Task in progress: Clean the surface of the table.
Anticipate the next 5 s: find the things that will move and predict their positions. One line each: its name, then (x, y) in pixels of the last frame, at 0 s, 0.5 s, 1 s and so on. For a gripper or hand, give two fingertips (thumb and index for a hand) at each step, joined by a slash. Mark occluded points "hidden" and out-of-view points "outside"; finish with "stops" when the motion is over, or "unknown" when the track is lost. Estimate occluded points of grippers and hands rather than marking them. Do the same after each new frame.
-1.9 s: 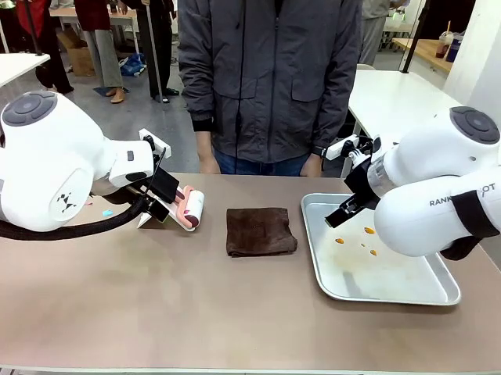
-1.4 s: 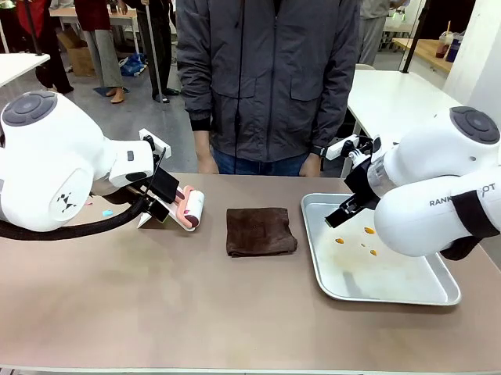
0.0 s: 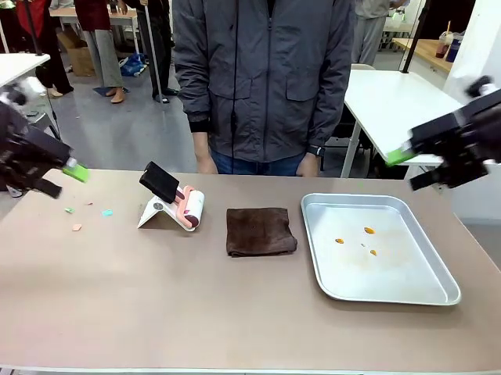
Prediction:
robot's left gripper: (87, 181)/(62, 195) outside outside outside outside (0, 133)/outside (67, 141)/(54, 167) (115, 166)/(100, 186) (127, 174)/(110, 193) (128, 172)/(111, 191) (151, 163)/(131, 184)
robot's right gripper: (410, 186)/(389, 161) outside outside outside outside (471, 192)/(448, 166) (381, 187)/(347, 178) (324, 201)/(290, 193) (310, 209)/(276, 199) (312, 215)/(278, 207) (295, 215)/(262, 212)

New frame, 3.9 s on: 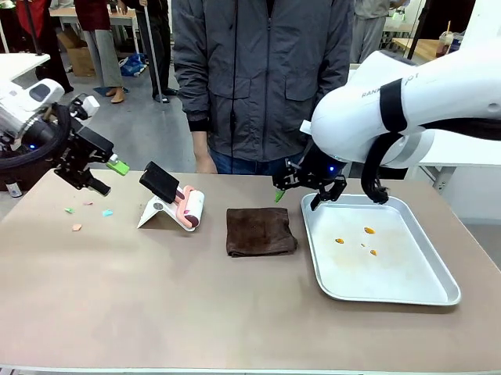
hand on the left: (215, 178)/(210, 186) (216, 178)/(210, 186) (216, 178)/(210, 185) (217, 177)/(211, 185) (217, 177)/(211, 185) (218, 177)/(212, 185) (219, 178)/(214, 186) (223, 178)/(217, 186) (227, 176)/(222, 184) (228, 176)/(222, 184) (218, 178)/(213, 186)
hand on the right: outside outside outside (297, 178)/(302, 186) outside outside outside (306, 180)/(311, 187) (311, 180)/(315, 187) (311, 180)/(316, 187) (303, 179)/(308, 187)
robot's left gripper: (127, 174)/(110, 193) (124, 173)/(108, 192) (150, 165)/(130, 185) (161, 159)/(141, 181) (172, 166)/(153, 188) (172, 168)/(153, 190) (169, 173)/(149, 194) (173, 174)/(152, 194) (171, 179)/(158, 192) (169, 180)/(158, 190) (163, 182)/(158, 187)
robot's right gripper: (310, 208)/(276, 198) (311, 213)/(277, 204) (299, 216)/(265, 212) (290, 214)/(257, 212) (293, 221)/(260, 220) (292, 224)/(260, 223) (292, 224)/(259, 222) (292, 224)/(259, 223) (277, 230)/(273, 229) (274, 227)/(271, 227) (274, 227)/(270, 227)

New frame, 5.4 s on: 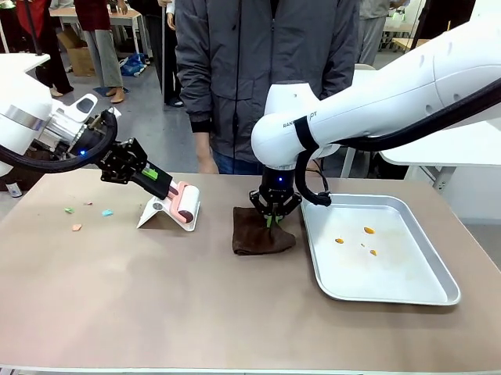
pink lint roller with black handle: (169, 192) (149, 176) (129, 159) (91, 148) (54, 159) (31, 168) (26, 172) stops
brown cloth: (261, 232) (265, 219) (268, 206) (296, 195) (362, 173) (406, 192) (416, 209) stops
hand on the left: (217, 178)/(211, 186) (217, 178)/(212, 186) (218, 178)/(213, 186) (218, 178)/(213, 186) (219, 178)/(214, 185) (219, 177)/(213, 185) (218, 177)/(212, 185) (217, 177)/(212, 184) (217, 177)/(211, 184) (189, 152)/(179, 156) (160, 145)/(133, 152)
robot's left gripper: (157, 179)/(153, 184) (148, 166)/(146, 170) (137, 153)/(136, 160) (61, 136)/(64, 145) (20, 148)/(25, 157) outside stops
robot's right gripper: (273, 226)/(270, 226) (267, 200)/(264, 198) (247, 175)/(245, 172) (295, 179)/(295, 175) (361, 150)/(362, 145) (420, 180)/(420, 175) (422, 190)/(422, 185) stops

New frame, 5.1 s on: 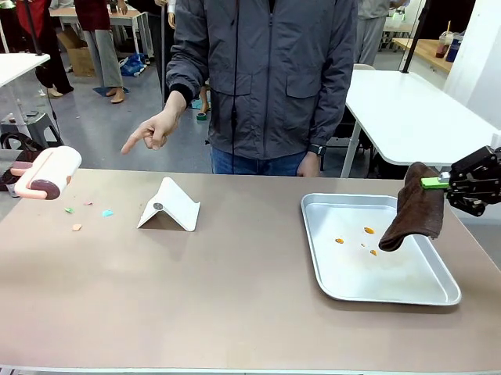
pink lint roller with black handle: (27, 172) (27, 173) (21, 183) (22, 196) (25, 204) (31, 203) (40, 201) (59, 198) (75, 196) (80, 184) (65, 157)
hand on the left: (155, 145)/(123, 152) (155, 146)/(124, 154) (155, 149)/(124, 158) (157, 152)/(126, 160) (161, 153)/(134, 160) (169, 152)/(152, 157) (179, 155)/(170, 159) (198, 179)/(193, 187) (191, 183)/(185, 191) (196, 180)/(190, 188) (205, 179)/(200, 187)
robot's left gripper: outside outside outside outside outside (1, 194)/outside (17, 193)/(13, 200) (38, 191)/(35, 197) (54, 189)/(50, 195) (75, 186)/(72, 192) (72, 177)/(69, 183)

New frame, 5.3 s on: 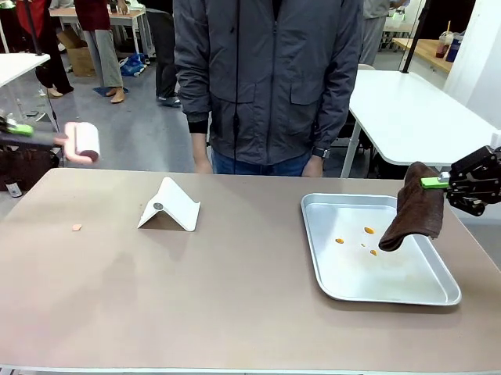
pink lint roller with black handle: (56, 141) (4, 155) hidden hidden (5, 206) (17, 218) (30, 230) (37, 230) (55, 228) (65, 207) (44, 197)
green paper scrap: hidden hidden hidden hidden hidden hidden hidden hidden (95, 227) (102, 208) (72, 198)
blue paper scrap: hidden hidden hidden hidden hidden hidden hidden hidden (92, 237) (97, 219) (66, 211)
robot's left gripper: (32, 134)/(31, 141) outside outside outside outside outside outside (7, 223)/(4, 230) (28, 220)/(26, 227) (39, 203)/(39, 210) outside

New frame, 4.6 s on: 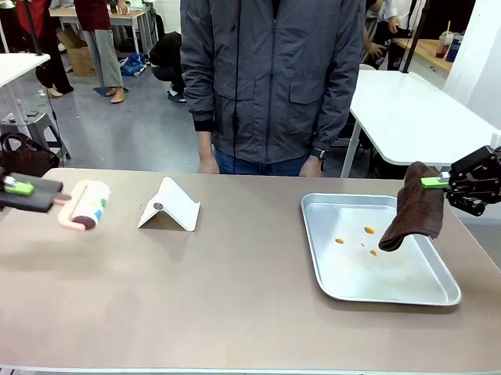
pink lint roller with black handle: (66, 202) (39, 196) (12, 190) (2, 187) stops
brown cloth: (416, 209) (416, 209) (416, 209) (416, 209) (416, 209) (412, 215) (410, 217) (425, 225) (423, 231) (403, 236) (384, 240)
green paper scrap: (103, 203) (64, 197) (25, 191) (9, 188) stops
blue paper scrap: (98, 214) (58, 210) (18, 206) (2, 205) stops
robot's left gripper: (30, 193)/(31, 200) outside outside outside stops
robot's right gripper: (421, 189)/(422, 185) (421, 189)/(422, 185) (421, 189)/(422, 185) (421, 189)/(422, 185) (421, 189)/(422, 185) (420, 191)/(420, 187) (408, 203)/(405, 200) (429, 210)/(425, 209) (426, 215)/(422, 215) (391, 227)/(387, 226) (373, 235)/(370, 233)

